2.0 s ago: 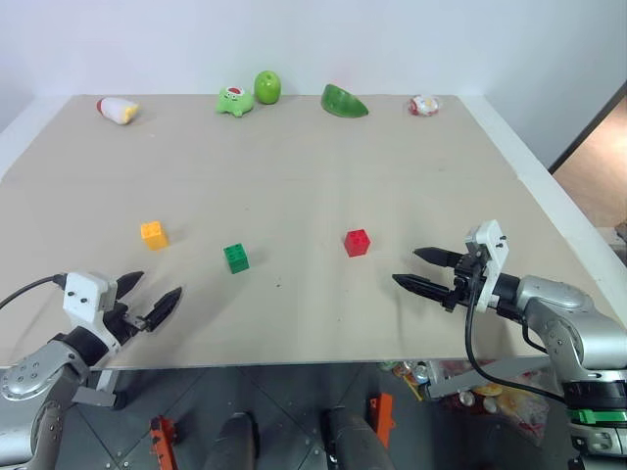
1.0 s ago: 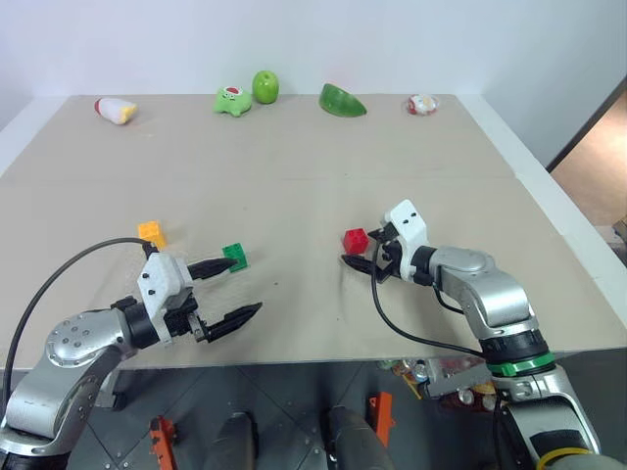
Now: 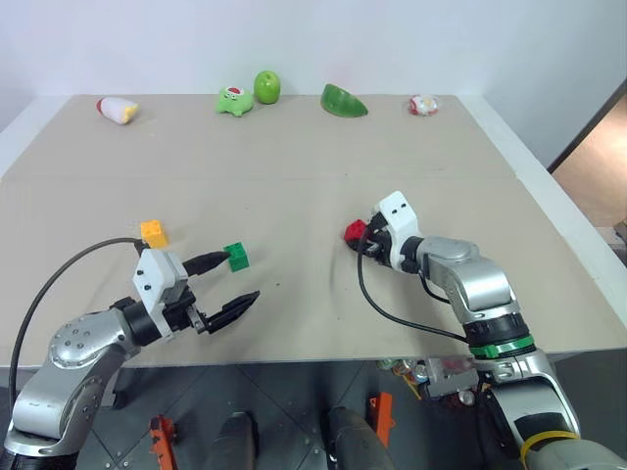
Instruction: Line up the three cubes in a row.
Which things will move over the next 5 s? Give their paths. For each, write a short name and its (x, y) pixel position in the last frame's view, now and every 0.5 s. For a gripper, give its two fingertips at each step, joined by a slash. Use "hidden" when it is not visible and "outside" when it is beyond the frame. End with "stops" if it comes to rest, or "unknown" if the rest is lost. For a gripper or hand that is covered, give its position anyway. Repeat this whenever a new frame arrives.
red cube: (357, 233) (363, 266) (356, 280) stops
green cube: (236, 258) (232, 258) (230, 258) (230, 258) (228, 258) (229, 258) (229, 258) (229, 258) (231, 260) (256, 267) (294, 277)
left gripper: (231, 254)/(261, 291) (233, 264)/(254, 306) (221, 282)/(241, 325) (216, 279)/(237, 321) (206, 272)/(227, 308) (208, 266)/(230, 298) (203, 255)/(226, 284) (213, 244)/(232, 272) (229, 245)/(243, 267) (257, 255)/(266, 274) (296, 264)/(304, 286)
right gripper: (362, 229)/(346, 241) (364, 256)/(354, 280) (357, 267)/(350, 294) (362, 266)/(358, 297) (383, 267)/(387, 306) (362, 231)/(366, 272) (346, 226)/(349, 268) (339, 233)/(341, 276) (340, 231)/(339, 272) (351, 229)/(348, 269) (378, 230)/(371, 267)

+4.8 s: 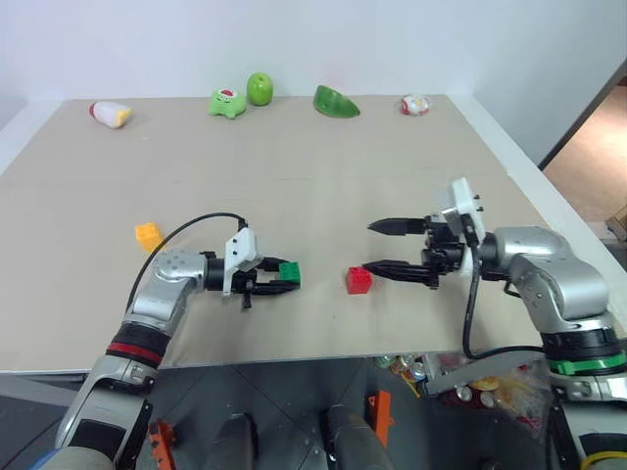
green cube: (289, 275) (302, 279) (304, 281) (304, 281) (305, 281) (305, 281) (305, 281) (308, 280) stops
yellow cube: (148, 236) (148, 236) (148, 236) (148, 236) (148, 236) (148, 236) (149, 235) (153, 234) (177, 235) (216, 259) (253, 273)
left gripper: (292, 262)/(300, 285) (303, 267)/(311, 288) (302, 267)/(311, 305) (211, 260)/(231, 291) (127, 257)/(159, 271) (106, 248)/(143, 253) (127, 237)/(161, 241) (140, 233)/(173, 235) (167, 240)/(187, 244) (207, 258)/(220, 270) (245, 269)/(253, 288)
right gripper: (367, 227)/(362, 265) (395, 235)/(386, 269) (393, 227)/(383, 261) (347, 216)/(340, 254) (313, 218)/(309, 259) (305, 222)/(301, 263) (309, 221)/(303, 263) (305, 215)/(297, 258) (310, 210)/(301, 252) (332, 208)/(322, 247) (353, 205)/(340, 243)

